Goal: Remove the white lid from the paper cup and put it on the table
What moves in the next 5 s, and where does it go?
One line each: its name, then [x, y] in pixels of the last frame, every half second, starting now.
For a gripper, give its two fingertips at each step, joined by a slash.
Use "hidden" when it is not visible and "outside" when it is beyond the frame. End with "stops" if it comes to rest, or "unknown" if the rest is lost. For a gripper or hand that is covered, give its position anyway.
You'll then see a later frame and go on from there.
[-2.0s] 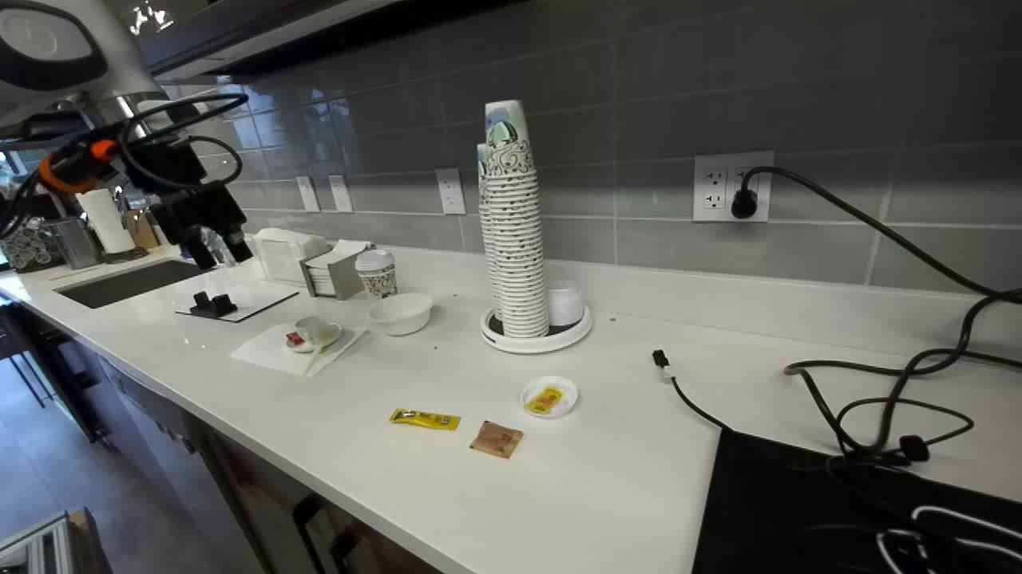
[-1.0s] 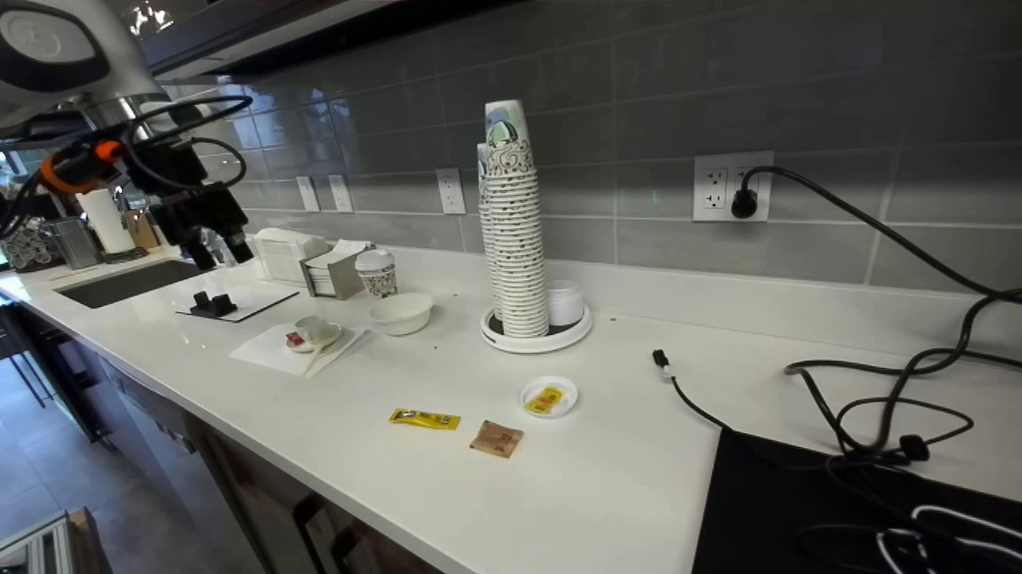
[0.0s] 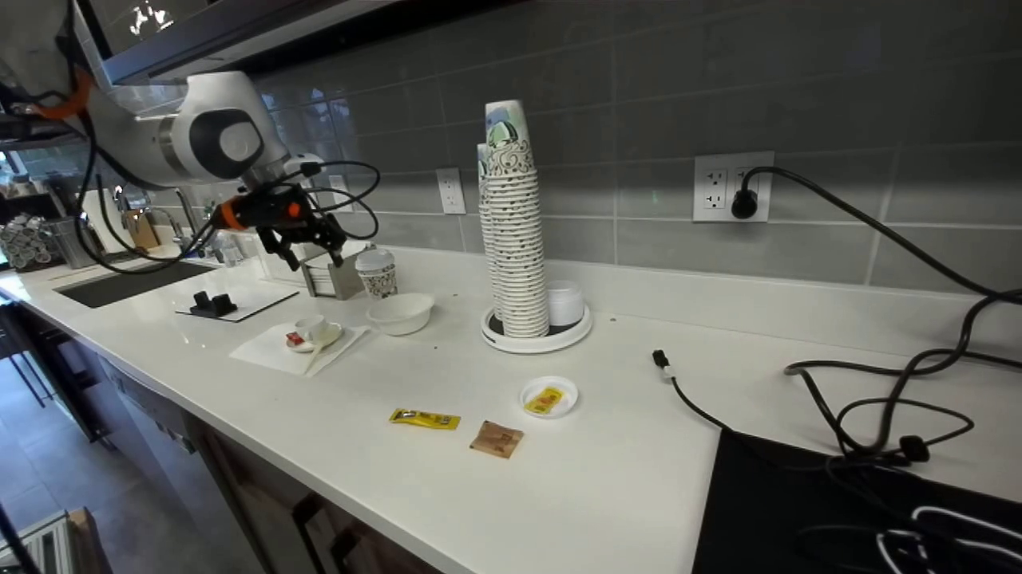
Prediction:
gripper: [339, 265]/[299, 269] [363, 252]/[328, 254] [364, 252]/[329, 253] [369, 252]/[336, 253] [382, 253]/[351, 250] [381, 256]/[354, 250] [382, 256]/[359, 251] [381, 255]/[362, 252] [379, 250]/[362, 249] [386, 250]/[371, 249] [393, 251]/[377, 247]

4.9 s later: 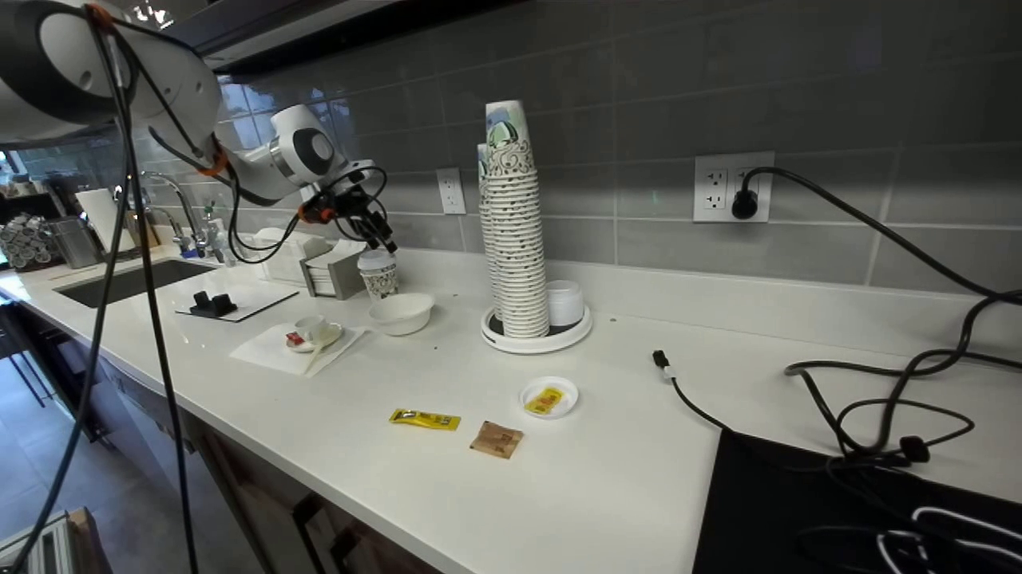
white plastic lid: [374, 260] [374, 260] [374, 260] [377, 257] [380, 255] [381, 256] [381, 256] [378, 253] [371, 246] [365, 240] [364, 238]
gripper: [393, 250]/[377, 247] [391, 253]/[376, 248] [385, 255]/[370, 248] [385, 255]/[370, 248] [385, 254]/[367, 248] [386, 253]/[366, 248] [389, 255]/[368, 251] [390, 257]/[371, 254] [385, 252]/[366, 250] [374, 234]/[355, 234] [370, 224]/[354, 224]

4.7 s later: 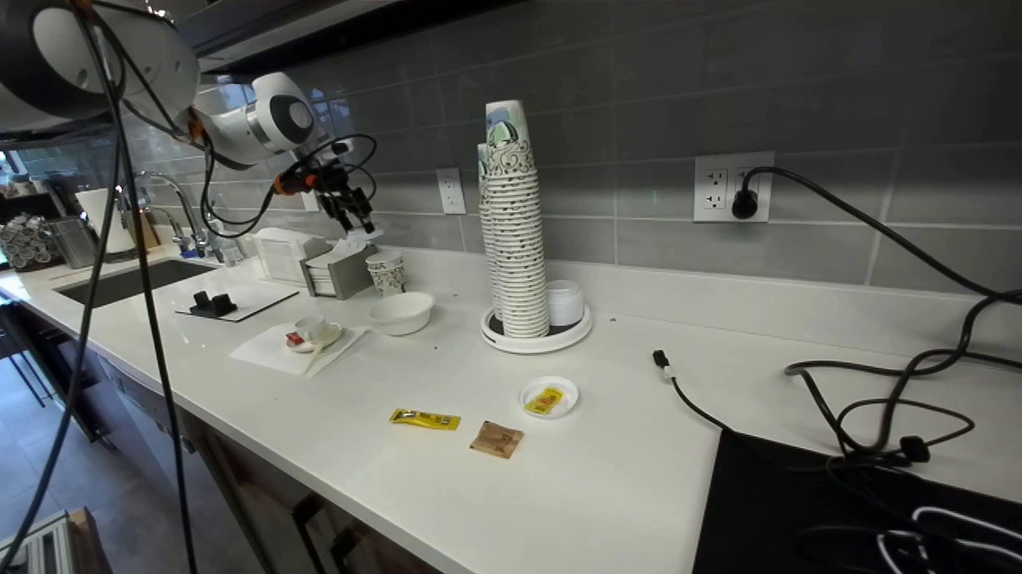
white plastic lid: [363, 238] [364, 238] [364, 241] [355, 255] [352, 268] [356, 271] [398, 296] [428, 328] [452, 349] [474, 369] [474, 381]
gripper: [371, 231]/[353, 232] [370, 222]/[356, 221] [365, 240]/[355, 236] [349, 252]/[349, 244] [341, 267]/[347, 256] [345, 270]/[350, 259] [392, 300]/[397, 285] [419, 335]/[424, 316] [455, 356]/[461, 332] [463, 377]/[469, 353] [459, 376]/[465, 348]

